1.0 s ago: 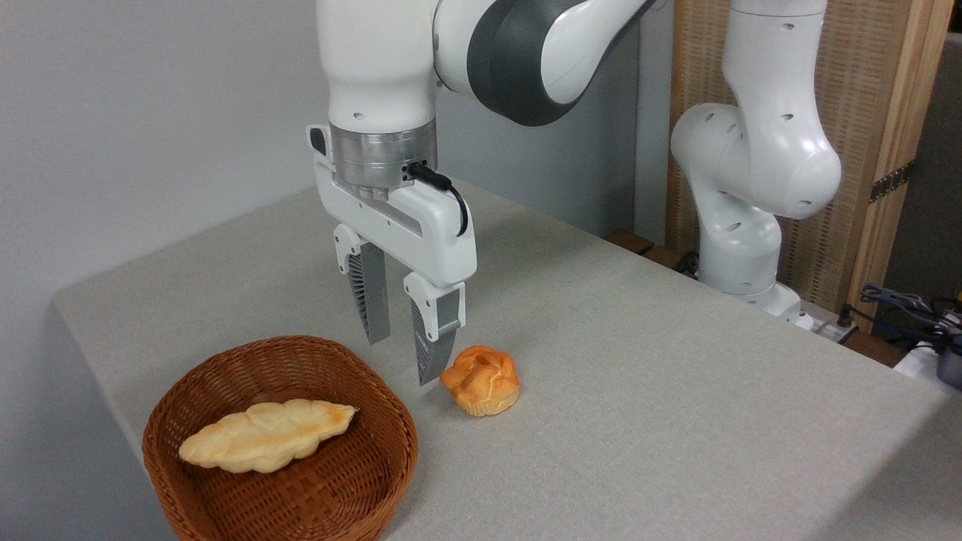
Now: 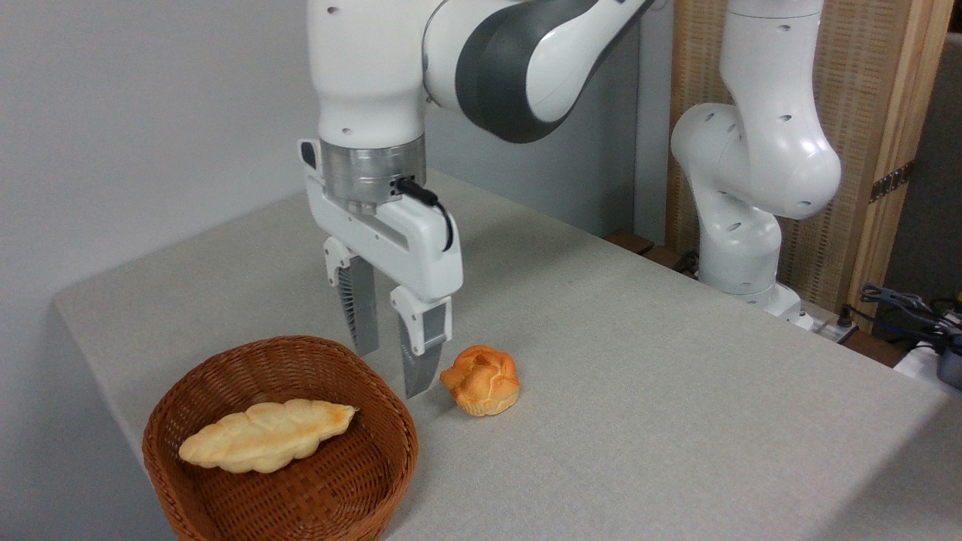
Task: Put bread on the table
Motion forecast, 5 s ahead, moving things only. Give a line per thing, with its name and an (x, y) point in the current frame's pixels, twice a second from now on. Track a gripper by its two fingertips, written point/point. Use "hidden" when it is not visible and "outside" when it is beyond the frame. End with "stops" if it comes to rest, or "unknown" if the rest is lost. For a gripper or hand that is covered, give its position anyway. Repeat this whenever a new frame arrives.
long pale bread: (266, 434) (266, 438) (265, 441) (264, 444) (263, 445) (276, 405) (293, 355) (358, 328) (424, 302) (437, 318) (448, 331)
robot gripper: (365, 353)/(413, 395) (331, 375)/(372, 416) (297, 397)/(331, 436) (271, 417)/(297, 452) (278, 428)/(294, 450) (294, 389)/(308, 409) (311, 338)/(326, 358) (372, 313)/(388, 331) (433, 289)/(449, 304) (413, 289)/(441, 315) (397, 290)/(434, 325)

